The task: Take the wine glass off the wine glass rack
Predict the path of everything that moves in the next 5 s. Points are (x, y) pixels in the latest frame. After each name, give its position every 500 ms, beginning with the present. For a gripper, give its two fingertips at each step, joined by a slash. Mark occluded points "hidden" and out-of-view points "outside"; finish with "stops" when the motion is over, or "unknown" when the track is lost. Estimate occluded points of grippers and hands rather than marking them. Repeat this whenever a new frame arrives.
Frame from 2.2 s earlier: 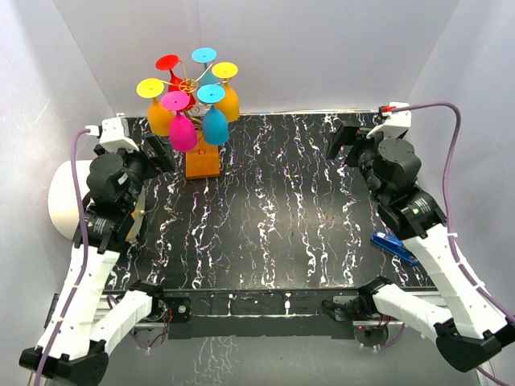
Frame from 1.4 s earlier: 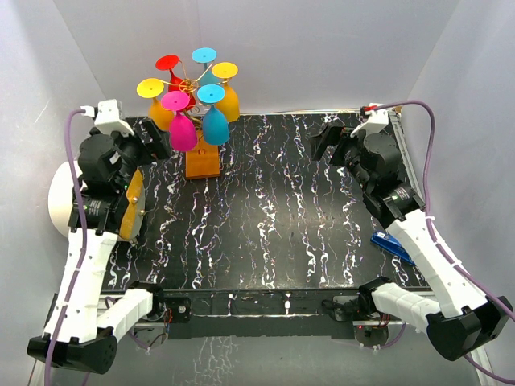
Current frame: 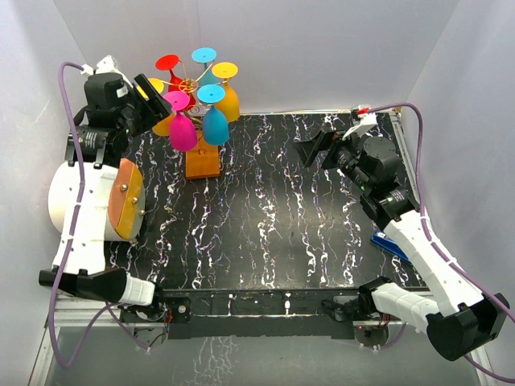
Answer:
robot's left gripper: (151, 117)/(169, 105) (159, 117)/(171, 106) (156, 111)/(164, 103) (161, 110)/(167, 104) (162, 108)/(165, 104) (161, 107)/(164, 105) (161, 105)/(163, 103) (161, 103)/(162, 101) (158, 107)/(163, 101) (167, 116)/(172, 106) (182, 112)/(184, 103)

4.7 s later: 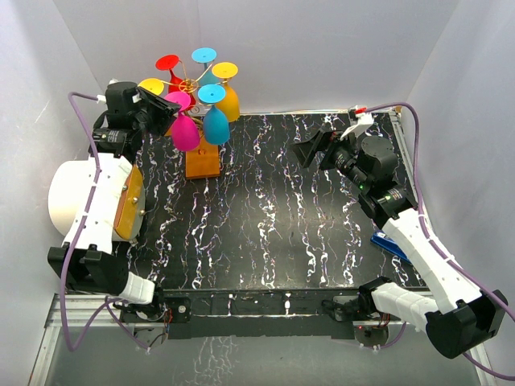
pink wine glass: (183, 123) (183, 123) (183, 123) (180, 126) (175, 123) (172, 123) (169, 122) (166, 120) (169, 112) (180, 113) (186, 121)
robot's left gripper: (174, 116)/(179, 106) (181, 111)/(183, 103) (180, 111)/(181, 105) (179, 110)/(180, 105) (178, 107)/(178, 105) (176, 107)/(176, 106) (172, 106)/(173, 105) (166, 104)/(166, 103) (169, 95)/(169, 94) (179, 94)/(179, 93) (183, 103)/(184, 103)

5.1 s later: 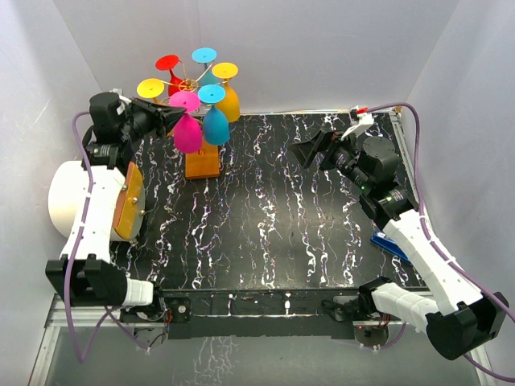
pink wine glass: (187, 122) (199, 133) (203, 132) (202, 130) (209, 141) (225, 141) (286, 166) (330, 166) (368, 160) stops
robot's left gripper: (184, 109)/(184, 109) (188, 127)/(188, 126) (187, 134)/(187, 133) (185, 137)/(185, 137) (186, 145)/(186, 144) (186, 147)/(183, 143) (201, 186)/(195, 162) (187, 190)/(196, 169) (184, 199)/(197, 182) stops
robot's right gripper: (290, 145)/(313, 142) (246, 171)/(256, 172) (234, 156)/(231, 160) (231, 146)/(229, 150) (233, 143)/(231, 145) (251, 139)/(251, 139) (285, 154)/(285, 154) (326, 160)/(327, 160) (363, 144)/(364, 145) (360, 144)/(360, 145) (358, 139)/(371, 150)

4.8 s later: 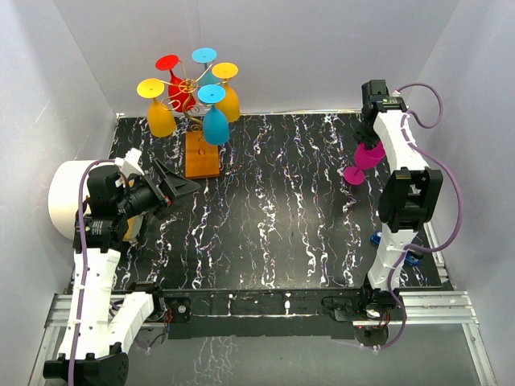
robot's left gripper: (185, 201)/(199, 185) (183, 203)/(197, 186) (167, 193)/(185, 175) (139, 154)/(164, 133) (135, 115)/(152, 88) (137, 112)/(138, 92) (143, 103)/(143, 89) (145, 100)/(145, 94) (145, 93)/(145, 91) (142, 88)/(142, 88) (138, 82)/(138, 82)
robot's right gripper: (361, 144)/(365, 148) (360, 120)/(382, 140) (303, 130)/(318, 139) (292, 157)/(311, 151) (294, 164)/(318, 155) (297, 162)/(322, 153) stops

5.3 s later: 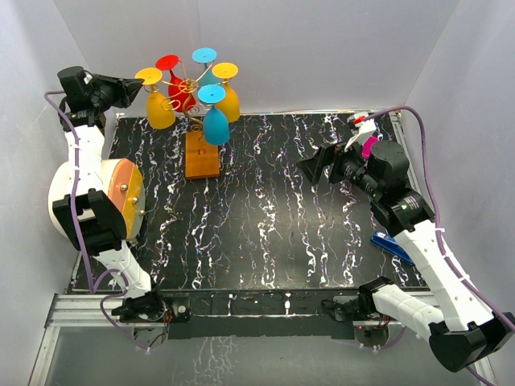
yellow wine glass: (156, 100) (162, 99) (157, 104) (134, 114) (148, 114) (200, 121) (209, 133) (218, 143) (241, 153) (280, 176) (317, 195)
robot's left gripper: (143, 81)/(143, 80) (152, 80)/(152, 80) (147, 86)/(147, 85) (122, 97)/(122, 96) (143, 98)/(143, 98) (175, 115)/(175, 115) (183, 134)/(183, 134) (186, 141)/(186, 140) (193, 168)/(191, 151) (185, 197)/(195, 176) (182, 195)/(196, 176)
robot's right gripper: (298, 162)/(323, 154) (298, 162)/(323, 154) (296, 163)/(320, 155) (296, 161)/(321, 156) (284, 164)/(305, 161) (251, 162)/(258, 165) (241, 148)/(237, 148) (243, 143)/(239, 144) (259, 151)/(258, 151) (287, 166)/(287, 166) (320, 198)/(321, 199)

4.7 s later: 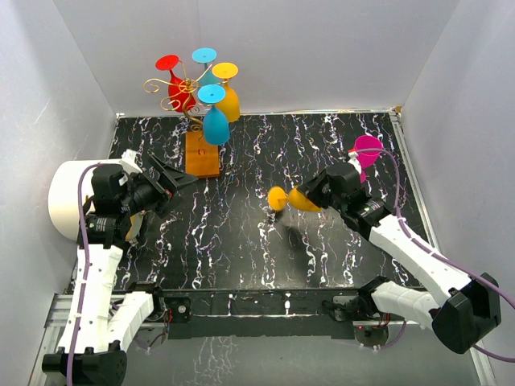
yellow wine glass: (299, 198) (333, 192) (361, 189) (370, 192) (368, 191) (367, 188) stops
robot's left gripper: (184, 198)/(196, 177) (181, 194)/(195, 176) (174, 192)/(190, 178) (173, 193)/(189, 179) (173, 193)/(189, 179) (173, 194)/(190, 178) (178, 187)/(192, 169) (177, 139)/(193, 119) (184, 89)/(199, 76) (192, 96)/(205, 86) (195, 95)/(206, 87)
robot's right gripper: (299, 188)/(299, 188) (329, 200)/(330, 200) (360, 174)/(361, 174) (365, 177)/(366, 177) (364, 175)/(365, 176) (358, 156)/(371, 165) (270, 201)/(282, 201) (264, 209)/(276, 205) (271, 204)/(285, 199) stops

